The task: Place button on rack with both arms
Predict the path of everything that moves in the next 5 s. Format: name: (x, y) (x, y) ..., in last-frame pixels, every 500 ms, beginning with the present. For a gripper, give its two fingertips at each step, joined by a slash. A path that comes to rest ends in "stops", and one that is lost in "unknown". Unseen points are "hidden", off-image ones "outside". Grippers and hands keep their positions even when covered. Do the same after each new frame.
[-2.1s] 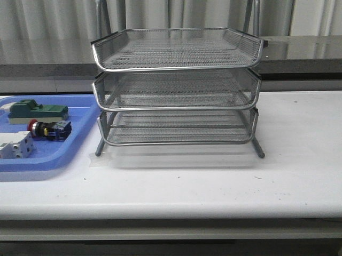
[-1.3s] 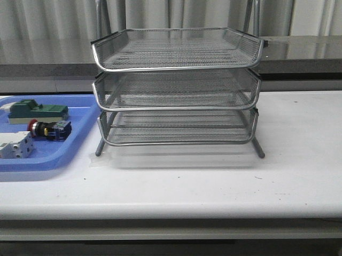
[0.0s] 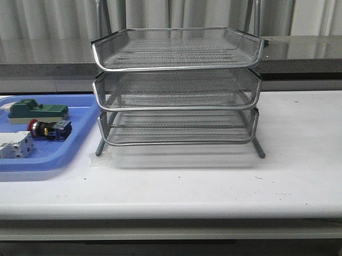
silver wire mesh tray: (177, 90) (177, 90) (177, 90) (177, 90) (177, 90) (176, 90) (177, 101) (179, 111) stops
robot's right gripper: outside (304, 59)/(320, 76) (268, 91)/(281, 109) (248, 92)/(260, 108) (241, 105)/(251, 119) (241, 109)/(245, 114) (254, 133)/(259, 140) (272, 146)/(277, 154) (264, 140)/(293, 170) outside outside

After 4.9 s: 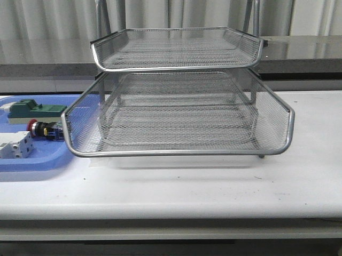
robot's left gripper: outside outside outside outside outside outside outside outside outside outside (20, 72)/(36, 86)

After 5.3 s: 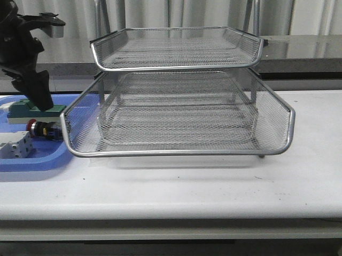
red-capped push button: (49, 130) (49, 130) (49, 130) (48, 130) (41, 103) (26, 54) (9, 13) (62, 8) (128, 61) (168, 103) (170, 111)
robot's left gripper: (36, 93)/(46, 107) (48, 113)/(56, 127) (58, 129)/(64, 144) (60, 132)/(64, 141) (56, 123)/(58, 130) (38, 54)/(43, 61) (8, 3)/(17, 9) outside (182, 71)/(193, 77) (194, 100)/(205, 108) (192, 98)/(209, 111)

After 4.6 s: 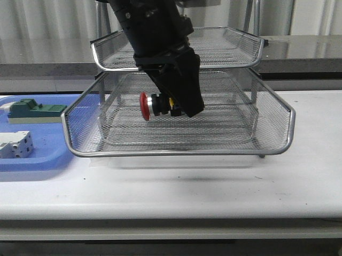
robot's left gripper: (194, 100)/(205, 108) (192, 99)/(209, 112) (193, 67)/(212, 73) outside/(137, 2) outside outside outside outside outside stops

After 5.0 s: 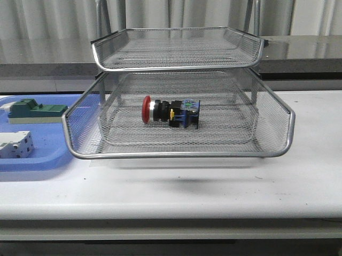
red-capped push button: (170, 112) (170, 112) (170, 111) (170, 106) (173, 89) (172, 85) stops
silver wire mesh tray: (178, 114) (178, 114) (178, 113) (177, 107) (178, 93) stops
robot's right gripper: outside (242, 126)/(242, 126) (180, 186)/(180, 186) (172, 176)/(172, 176) (189, 137)/(189, 137) (194, 138)/(194, 138) (217, 65)/(217, 65) outside outside outside outside

